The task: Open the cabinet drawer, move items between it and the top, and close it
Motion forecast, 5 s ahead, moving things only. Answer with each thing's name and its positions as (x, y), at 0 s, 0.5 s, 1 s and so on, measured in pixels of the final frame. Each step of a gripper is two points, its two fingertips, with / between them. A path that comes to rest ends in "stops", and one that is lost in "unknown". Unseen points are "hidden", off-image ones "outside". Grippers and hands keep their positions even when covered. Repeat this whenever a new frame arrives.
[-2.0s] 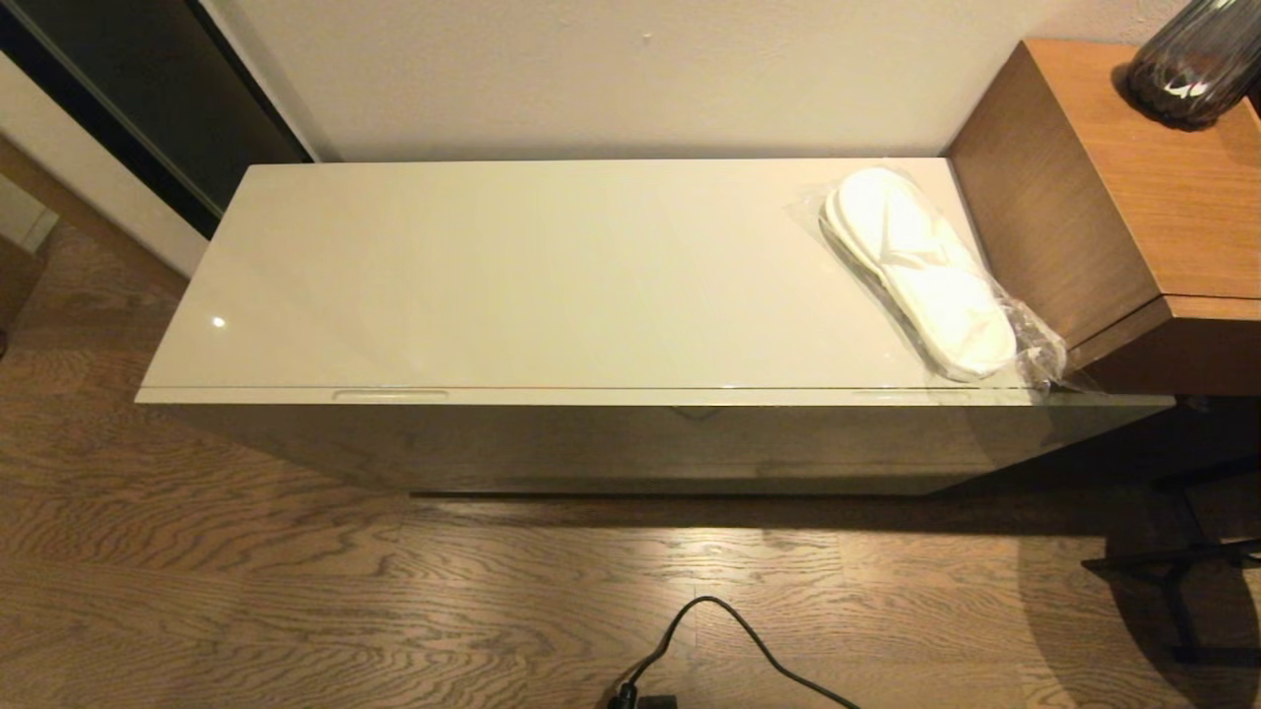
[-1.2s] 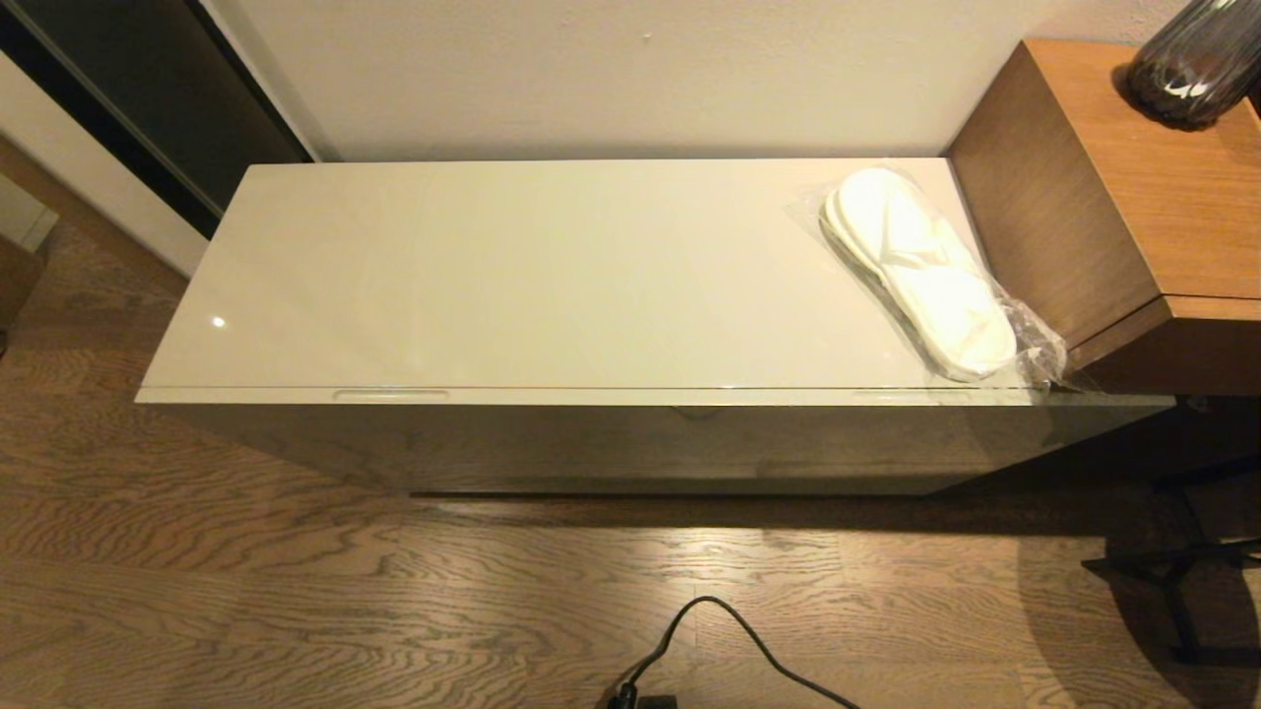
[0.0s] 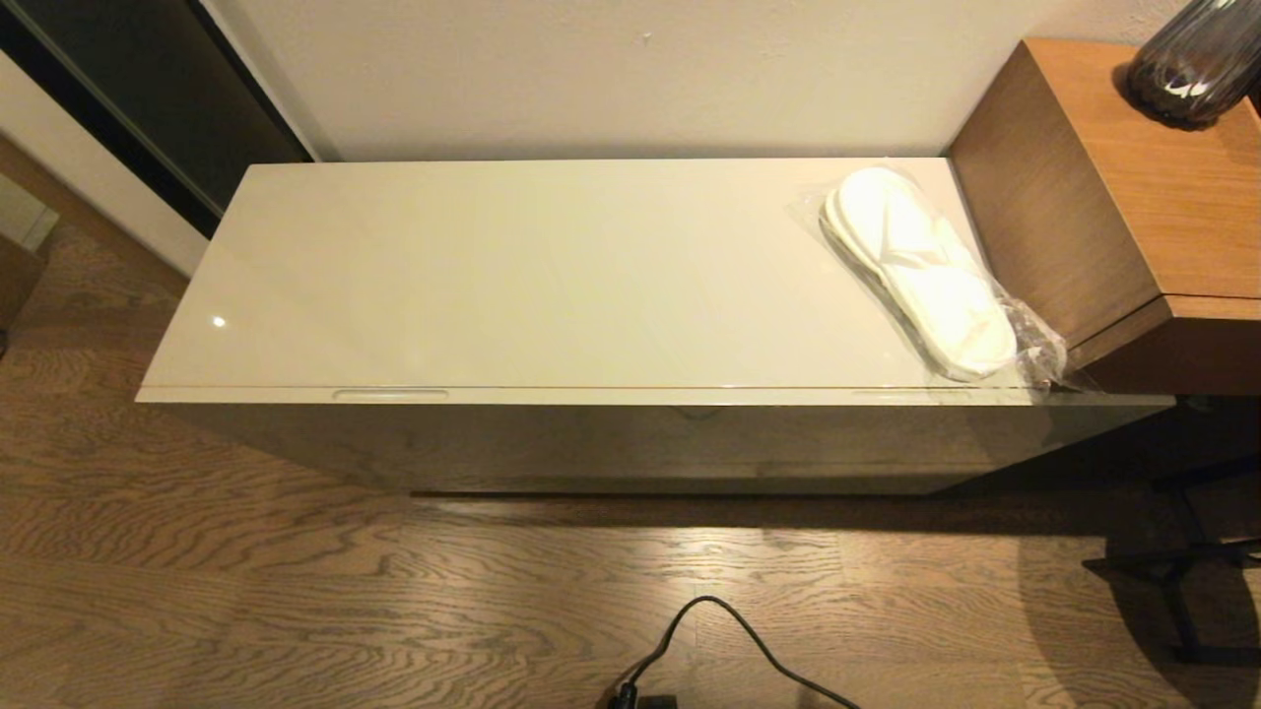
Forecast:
glossy cream cabinet drawer: (660, 418) (660, 418) (660, 418) (660, 418) (660, 419) (660, 426) (657, 458) (660, 496) (660, 521) stops
robot's right gripper: outside (998, 418)/(1001, 419) (845, 372)/(847, 373) (836, 386)/(839, 387) (867, 408)/(869, 409) (865, 466)/(868, 467) (884, 546)/(886, 548) (927, 594)/(930, 596) (906, 471)/(909, 472) (943, 362)/(946, 363) (994, 362)/(1056, 374)

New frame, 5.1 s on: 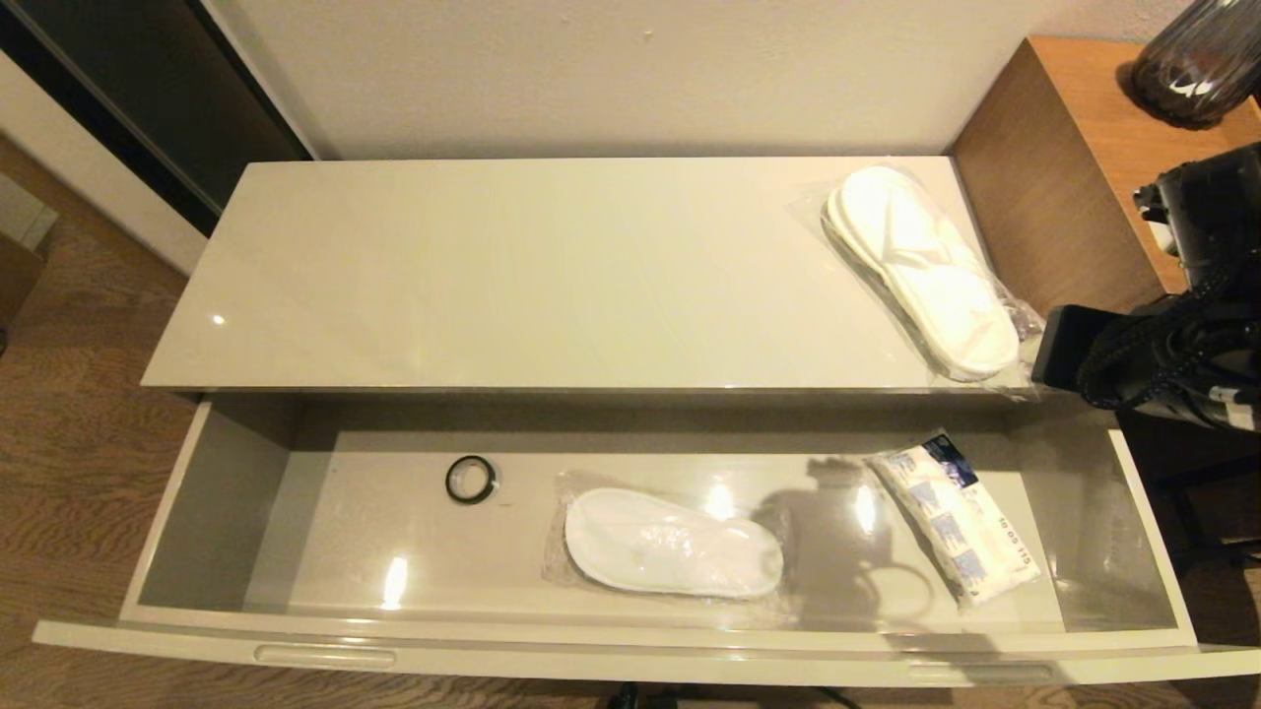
white slippers in plastic bag: (922, 276) (922, 276) (922, 276) (922, 276) (926, 277) (929, 273) (948, 246) (981, 296) (978, 464) (960, 611) (938, 580)
robot's right gripper: (980, 362)/(1052, 374) (880, 339)/(982, 338) (858, 347)/(963, 330) (855, 319)/(959, 295) (877, 317)/(982, 297) (902, 326)/(950, 318) (909, 301)/(928, 298) (921, 328)/(944, 324) (935, 562)/(959, 563) outside (866, 648)/(886, 655)

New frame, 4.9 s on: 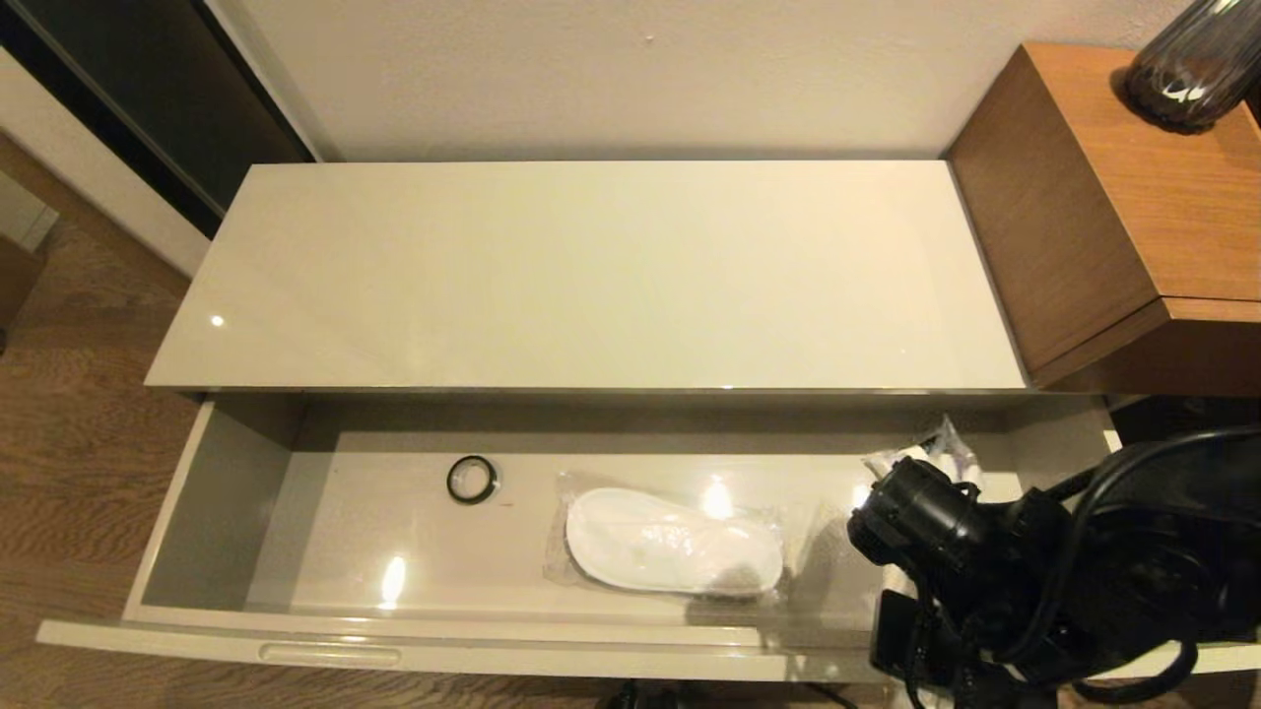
white slippers in plastic bag: (942, 583) (929, 574) (935, 579) (943, 580) (954, 573) (964, 566) (930, 550) (877, 532) stops
glossy cream cabinet drawer: (660, 526) (660, 515) (660, 506) (660, 507) (660, 526) (660, 545) stops
robot's right gripper: (877, 671)/(898, 678) (856, 622)/(876, 629) (871, 607)/(892, 614) (864, 628)/(885, 640) (870, 628)/(888, 641) (898, 626)/(917, 638) (910, 596)/(932, 610) (892, 556)/(967, 603) (943, 556)/(1018, 590) outside outside

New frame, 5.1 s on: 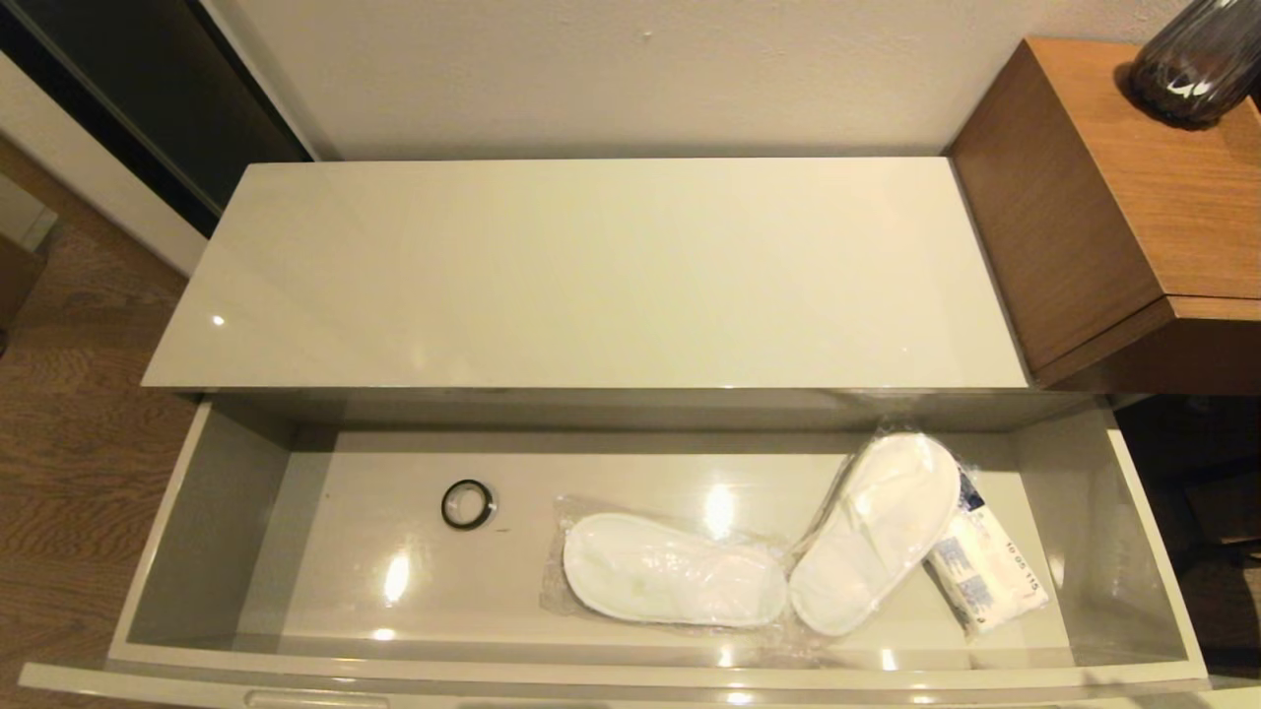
white slippers in plastic bag: (875, 532) (875, 532) (875, 532) (875, 532) (875, 532) (875, 532) (875, 532) (875, 532) (874, 529) (866, 508) (853, 444)
glossy cream cabinet drawer: (660, 551) (660, 551) (660, 551) (660, 551) (660, 551) (660, 551) (660, 551) (660, 551) (660, 550) (656, 534) (659, 479)
robot's right gripper: outside outside outside outside outside outside outside outside outside (986, 664)/(989, 666) (978, 576)/(981, 578)

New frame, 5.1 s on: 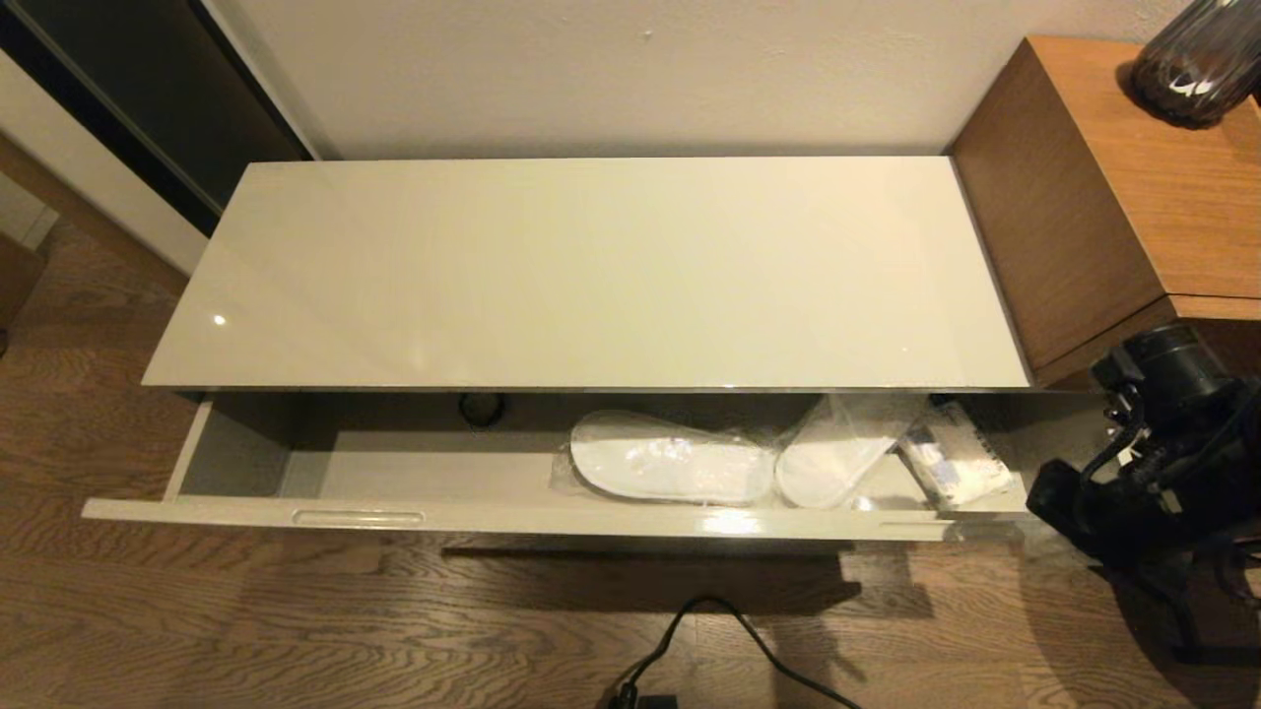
white slippers in plastic bag: (849, 427) (846, 413) (843, 400) (842, 392) (835, 360) hidden hidden hidden hidden hidden hidden
glossy cream cabinet drawer: (660, 465) (660, 457) (660, 451) (660, 447) (660, 429) (660, 419) stops
robot's right gripper: (987, 547)/(990, 549) (1028, 468)/(1031, 470) (990, 524)/(993, 526) (957, 514)/(960, 516) (927, 442)/(929, 444) (962, 440)/(965, 442) outside outside outside outside outside

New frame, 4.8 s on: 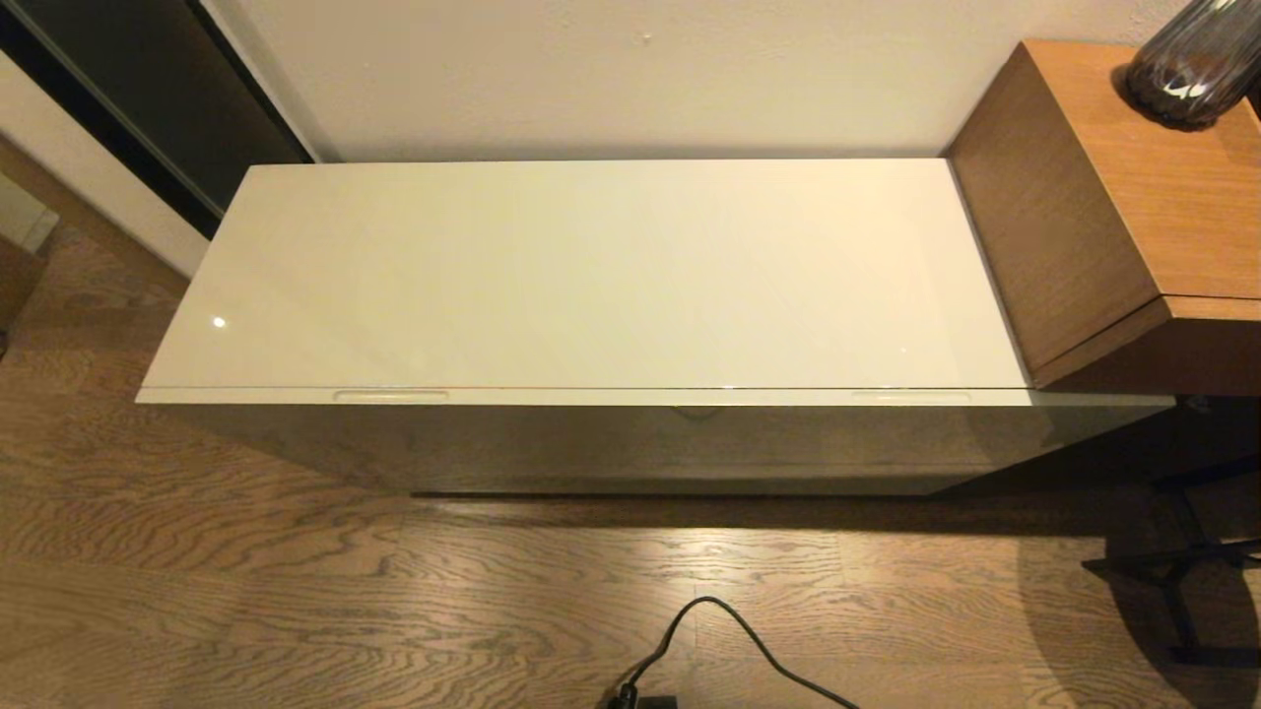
robot's left gripper: outside outside outside outside outside outside outside (203, 318)/(207, 317) (314, 338)/(318, 337) (355, 365)/(359, 364) (374, 380)/(377, 379)

